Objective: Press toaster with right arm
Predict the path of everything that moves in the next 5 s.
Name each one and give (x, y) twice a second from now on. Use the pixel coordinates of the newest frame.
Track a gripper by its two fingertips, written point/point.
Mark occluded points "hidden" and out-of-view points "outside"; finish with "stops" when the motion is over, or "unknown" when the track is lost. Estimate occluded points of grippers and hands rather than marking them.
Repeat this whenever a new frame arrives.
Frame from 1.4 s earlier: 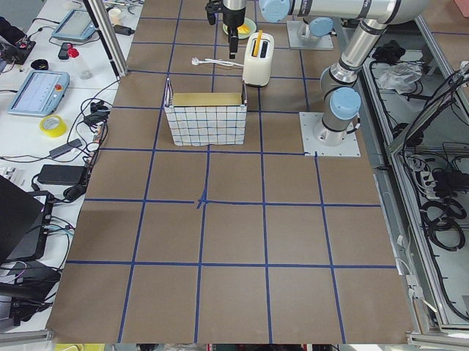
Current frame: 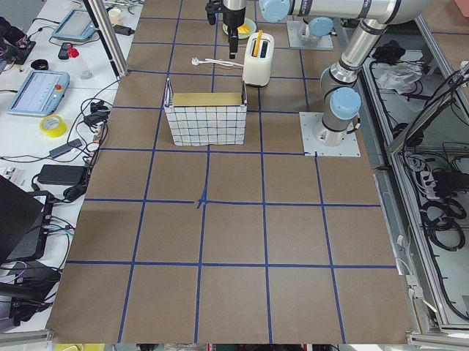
right gripper: outside outside outside (260, 25)/(262, 25) (261, 29)/(263, 29) (261, 32)/(263, 32) (261, 34)/(263, 34) (260, 37)/(262, 37) (259, 40)/(261, 40) stops

